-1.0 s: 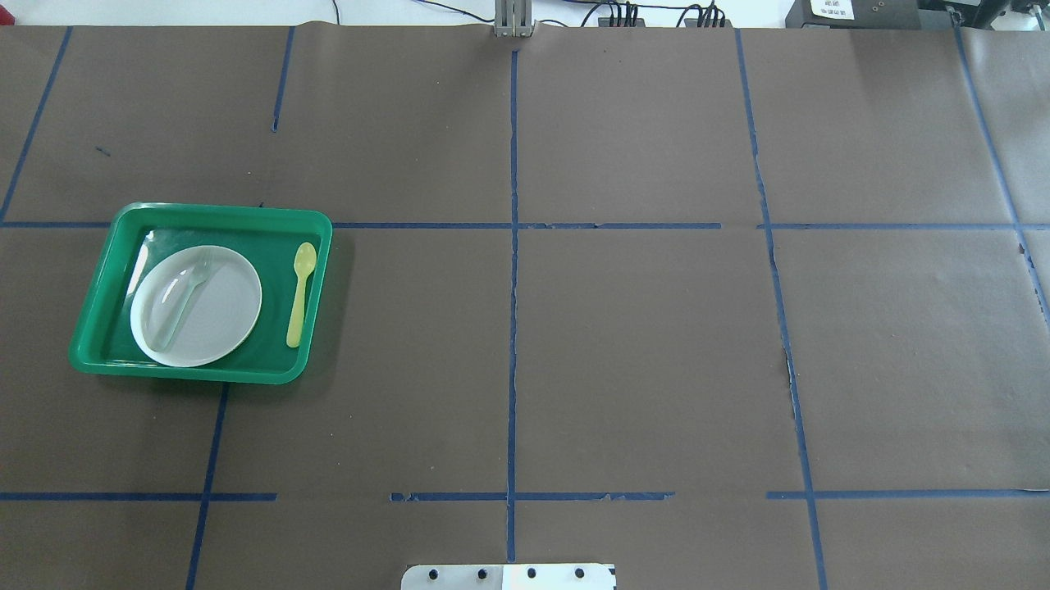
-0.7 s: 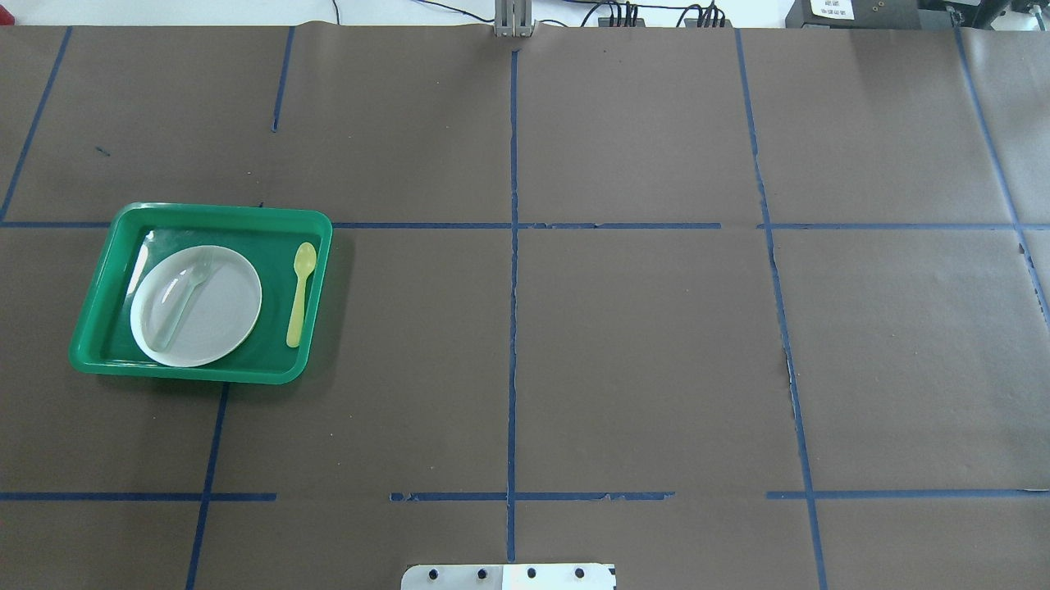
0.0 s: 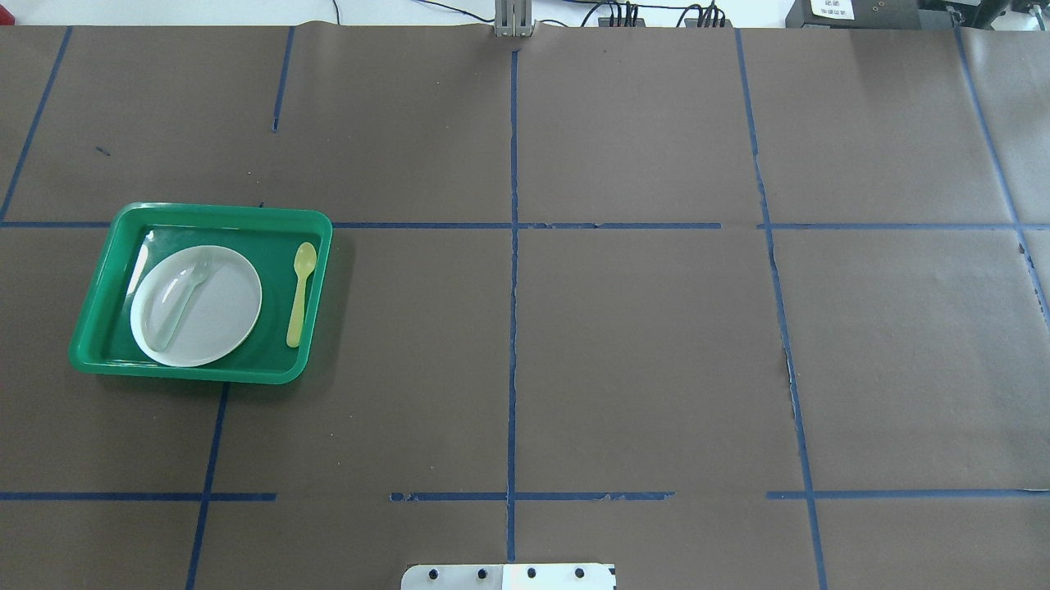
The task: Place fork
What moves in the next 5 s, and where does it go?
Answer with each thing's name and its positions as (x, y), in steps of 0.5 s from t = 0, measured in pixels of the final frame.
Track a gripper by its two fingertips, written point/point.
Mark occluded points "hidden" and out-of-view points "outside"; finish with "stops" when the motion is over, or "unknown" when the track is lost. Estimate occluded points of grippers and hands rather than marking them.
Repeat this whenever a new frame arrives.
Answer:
pale translucent plastic fork: (182, 305) (182, 305) (182, 305) (182, 305) (182, 305) (182, 305) (182, 305) (184, 305) (188, 304) (171, 310) (127, 293)
robot's left gripper: outside outside/(29, 232) (48, 243)/(113, 252) (129, 256)/(187, 268) (147, 274)/(204, 285) (155, 280)/(208, 290) (173, 293)/(217, 300) (177, 296)/(215, 302) (192, 297)/(201, 299) (176, 300)/(185, 302) (122, 286)/(131, 286)

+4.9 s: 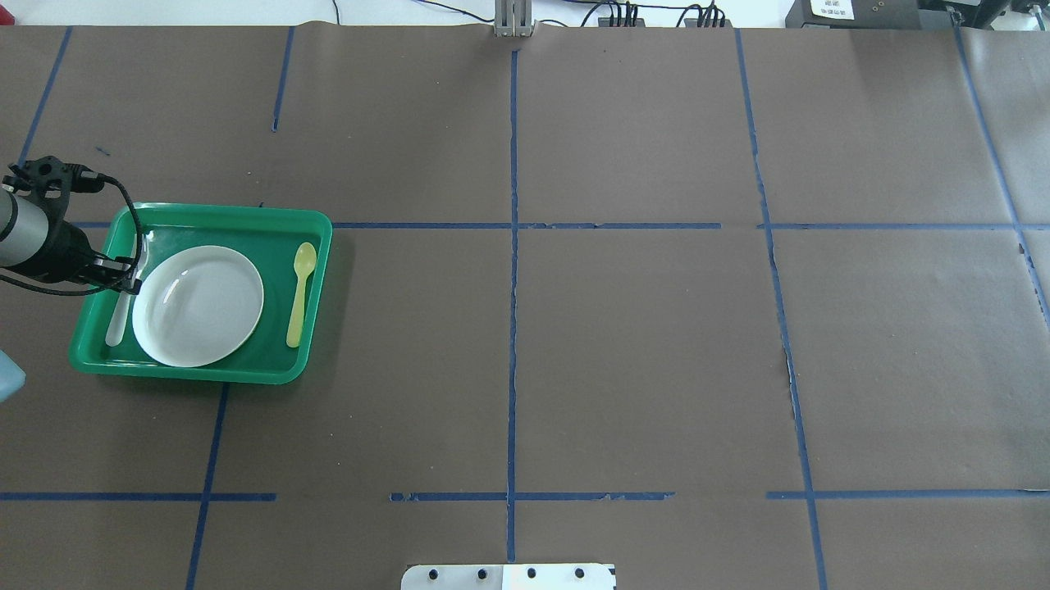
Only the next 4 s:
robot's left gripper: (127, 287)/(137, 288) (112, 285)/(122, 286) (106, 285)/(130, 287) (62, 235)/(124, 239) outside outside outside outside outside

